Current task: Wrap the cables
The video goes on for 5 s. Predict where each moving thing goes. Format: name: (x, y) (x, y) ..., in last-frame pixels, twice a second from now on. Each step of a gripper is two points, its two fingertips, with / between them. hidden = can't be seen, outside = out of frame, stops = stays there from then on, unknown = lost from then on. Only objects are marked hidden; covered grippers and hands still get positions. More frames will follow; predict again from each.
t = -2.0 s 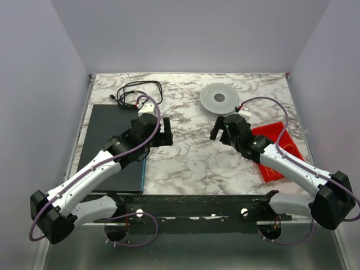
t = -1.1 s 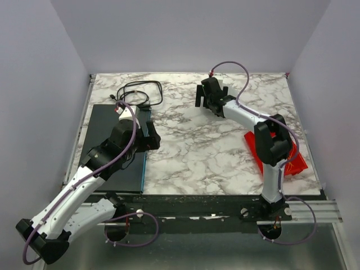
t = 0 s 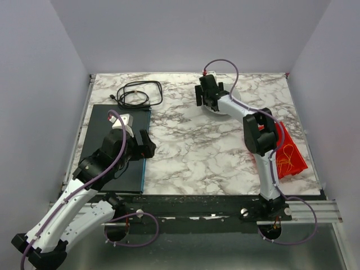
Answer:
grey plastic spool: (220, 101) (210, 111) (189, 121) (174, 139) stops
robot's left gripper: (135, 148)/(155, 145) (140, 150)/(159, 147) (145, 148)/(164, 144) (147, 146)/(165, 142) (146, 146)/(165, 143) (147, 148)/(165, 144) (147, 148)/(166, 144) (148, 148)/(167, 145) (150, 147)/(168, 144) (152, 145)/(170, 143) (153, 145)/(171, 143)
robot's right gripper: (201, 101)/(216, 99) (193, 101)/(207, 102) (184, 108)/(191, 115) (171, 124)/(175, 133) (173, 124)/(176, 132) (170, 124)/(175, 134) (173, 124)/(180, 133) (178, 127)/(188, 135) (191, 123)/(204, 131) (216, 123)/(231, 134) (244, 127)/(258, 141)

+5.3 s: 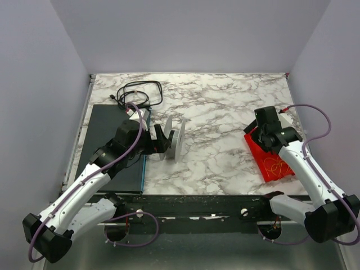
thin yellow cable: (280, 161) (280, 161) (280, 161) (280, 161) (281, 161) (282, 160) (288, 148) (286, 116) (266, 84) (236, 117) (227, 130)
robot's left gripper: (152, 144)/(170, 143) (152, 139)/(170, 139) (152, 140)/(170, 140) (152, 139)/(170, 140) (152, 139)/(170, 140) (153, 139)/(170, 140) (153, 139)/(171, 140) (151, 140)/(169, 141) (145, 137)/(164, 137) (144, 139)/(162, 139) (155, 150)/(173, 153)
robot's right gripper: (249, 131)/(261, 143) (277, 138)/(286, 151) (288, 140)/(294, 152) (289, 141)/(291, 146) (289, 143)/(291, 146) (291, 143)/(291, 143) (309, 110)/(309, 110) (306, 67)/(306, 67) (295, 38)/(295, 38) (245, 85)/(245, 85) (228, 116)/(228, 116)

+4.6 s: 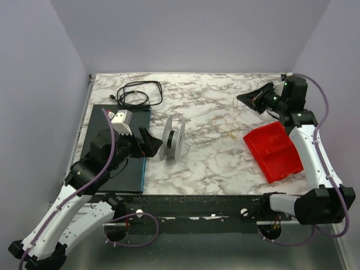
thin yellow cable: (230, 124) (226, 131) (221, 137) (218, 138) stops
robot's left gripper: (145, 141)/(163, 141) (156, 150)/(174, 152) (158, 148)/(176, 151) (159, 147)/(176, 150) (157, 145)/(175, 148) stops
robot's right gripper: (238, 97)/(238, 97) (228, 118)/(228, 118) (228, 122)/(234, 126) (215, 132)/(220, 133) (216, 137)/(219, 137) (215, 140)/(218, 140) (214, 141)/(218, 141) (216, 140)/(216, 140) (215, 136)/(217, 136) (214, 140)/(219, 140) (218, 137)/(218, 137)

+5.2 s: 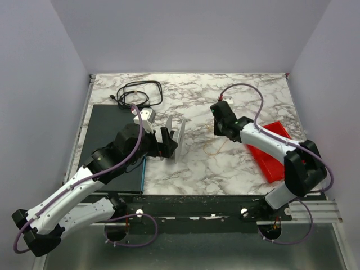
thin yellow cable: (217, 138) (205, 131) (195, 124) (196, 129) (196, 129) (196, 129) (197, 127) (201, 120) (204, 111) (204, 101) (203, 103)
robot's left gripper: (158, 142)/(177, 144) (161, 125)/(180, 124) (181, 113)/(196, 107) (192, 105)/(204, 96) (195, 104)/(203, 98) (203, 105)/(203, 105) (203, 103)/(203, 103) (203, 96)/(203, 96) (203, 90)/(203, 90) (184, 74)/(184, 74) (178, 70)/(178, 70)
robot's right gripper: (219, 129)/(219, 129) (207, 109)/(207, 109) (197, 105)/(197, 105) (196, 112)/(196, 112) (197, 113)/(197, 113) (197, 116)/(197, 115) (203, 123)/(215, 119) (200, 119)/(210, 117) (203, 115)/(211, 115) (214, 114)/(225, 117) (225, 113)/(231, 115)

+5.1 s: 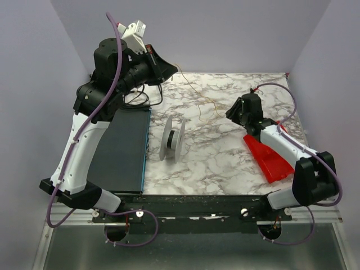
thin yellow cable: (203, 103) (195, 105) (191, 112) (191, 110) (190, 109) (190, 109) (193, 107) (201, 97) (212, 87) (223, 97) (232, 111)
robot's left gripper: (177, 69)/(177, 69) (178, 68)/(178, 68) (180, 67)/(180, 67) (184, 68)/(184, 68) (185, 68)/(185, 68) (185, 67)/(185, 67) (186, 68)/(186, 68) (164, 60)/(164, 60) (148, 65)/(148, 65) (141, 50)/(141, 50) (172, 76)/(173, 75)
robot's right gripper: (227, 112)/(232, 115) (219, 107)/(229, 111) (211, 112)/(222, 114) (205, 126)/(212, 125) (202, 115)/(209, 115) (192, 122)/(200, 120) (193, 121)/(198, 119) (216, 107)/(216, 107) (234, 86)/(234, 86) (238, 92)/(240, 93) (232, 87)/(240, 90)

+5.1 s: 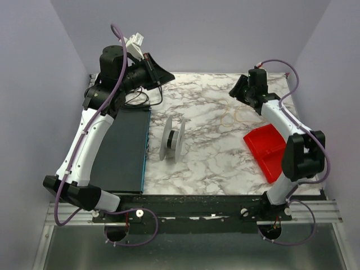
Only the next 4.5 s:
thin yellow cable: (234, 114) (234, 114) (234, 114) (224, 94) (216, 99) (212, 99) (209, 98) (205, 97) (213, 92) (209, 65)
robot's left gripper: (173, 76)/(174, 76) (175, 80)/(175, 80) (175, 81)/(175, 81) (177, 81)/(182, 79) (191, 85)/(197, 79) (199, 81)/(206, 72) (197, 86)/(204, 76) (199, 86)/(204, 78) (194, 71)/(194, 71) (149, 39)/(149, 39)
robot's right gripper: (231, 92)/(240, 97) (245, 101)/(252, 107) (247, 106)/(249, 108) (237, 77)/(237, 77) (219, 79)/(219, 79) (212, 84)/(212, 84) (212, 84)/(212, 84) (209, 86)/(209, 86) (229, 84)/(229, 84) (264, 83)/(264, 83)

